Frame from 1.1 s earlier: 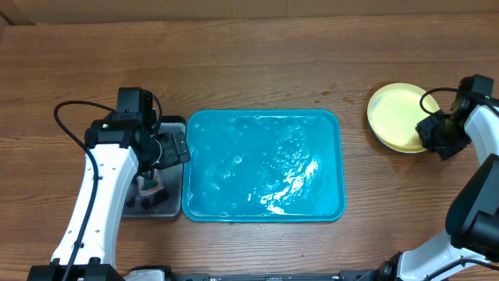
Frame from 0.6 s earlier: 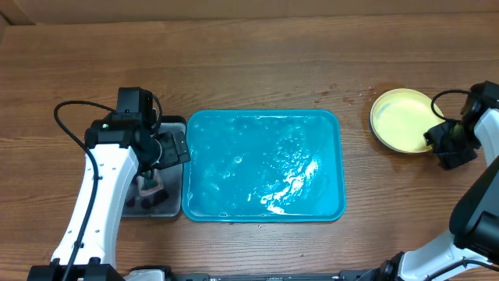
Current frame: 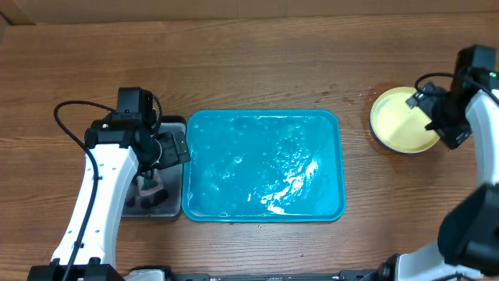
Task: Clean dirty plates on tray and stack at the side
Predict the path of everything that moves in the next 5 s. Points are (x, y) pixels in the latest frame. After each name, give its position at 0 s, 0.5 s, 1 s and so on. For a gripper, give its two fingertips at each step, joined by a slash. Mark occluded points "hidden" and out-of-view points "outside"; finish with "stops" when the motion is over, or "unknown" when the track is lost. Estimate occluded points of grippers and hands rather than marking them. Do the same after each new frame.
robot's right gripper: (414, 108)/(445, 137) (370, 85)/(407, 94) (336, 97)/(375, 97) (341, 99)/(382, 98) (354, 85)/(403, 69) (352, 164)/(399, 138) (344, 170)/(385, 146) (345, 163)/(386, 148) (351, 162)/(391, 154) stops

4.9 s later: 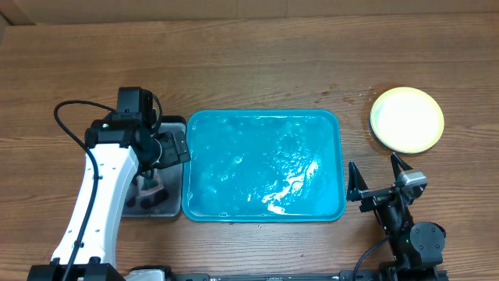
robot's left gripper: (146, 166)/(184, 154) (146, 166)/(184, 154) (138, 151)/(177, 139) (113, 139)/(159, 131) (122, 151)/(167, 154) (136, 151)/(180, 160) (157, 158)/(196, 165) (161, 164)/(198, 169) stops

